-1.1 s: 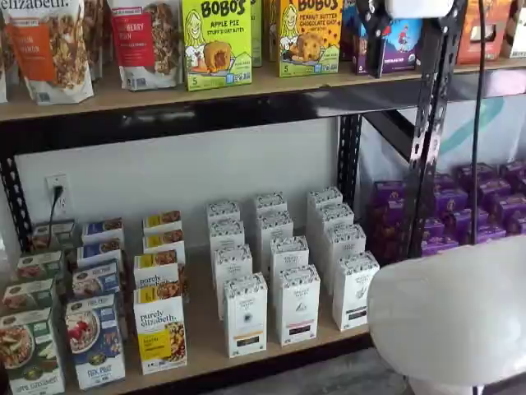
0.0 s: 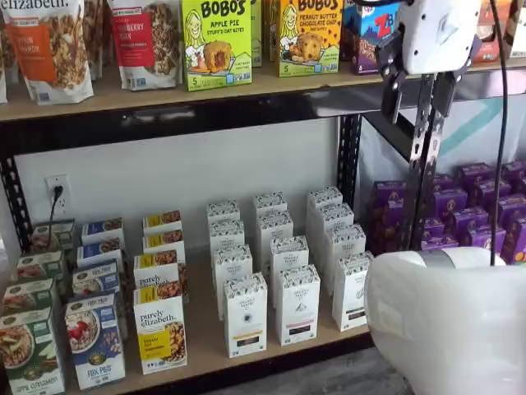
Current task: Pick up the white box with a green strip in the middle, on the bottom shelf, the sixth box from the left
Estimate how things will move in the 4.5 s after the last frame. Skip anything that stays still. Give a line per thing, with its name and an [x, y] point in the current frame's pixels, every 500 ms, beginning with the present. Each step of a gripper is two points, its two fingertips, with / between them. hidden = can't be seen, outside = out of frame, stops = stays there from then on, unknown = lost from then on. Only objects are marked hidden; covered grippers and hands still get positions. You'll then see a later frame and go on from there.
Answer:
gripper: [391, 114]/[438, 108] [379, 138]/[424, 132] [367, 175]/[408, 167] [361, 211]/[400, 202] [359, 246]/[394, 237] [351, 264]/[385, 255] [342, 275]/[373, 265] [336, 275]/[366, 265] [342, 271]/[370, 262] [346, 275]/[373, 266]

